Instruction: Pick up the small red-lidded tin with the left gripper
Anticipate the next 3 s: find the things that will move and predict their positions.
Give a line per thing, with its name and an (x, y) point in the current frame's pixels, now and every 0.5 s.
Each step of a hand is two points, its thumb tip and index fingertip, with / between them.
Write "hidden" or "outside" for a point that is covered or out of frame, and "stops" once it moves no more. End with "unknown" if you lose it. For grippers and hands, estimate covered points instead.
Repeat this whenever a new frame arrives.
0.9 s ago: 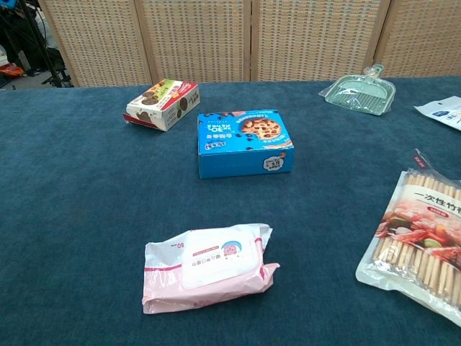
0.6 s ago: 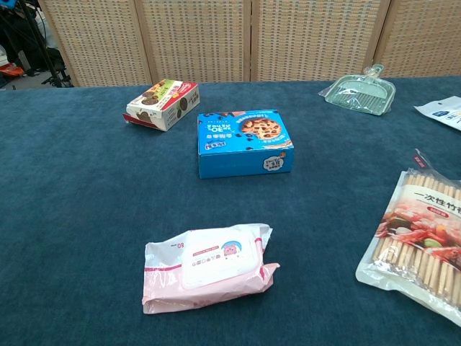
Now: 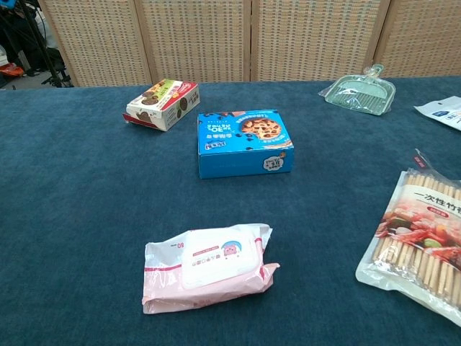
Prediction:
small round gold tin with red label: hidden hidden hidden hidden (56, 117) (135, 132) (158, 146)
left robot hand: outside outside outside outside (55, 137)/(78, 101) (136, 150)/(154, 118) (160, 161)/(178, 130)

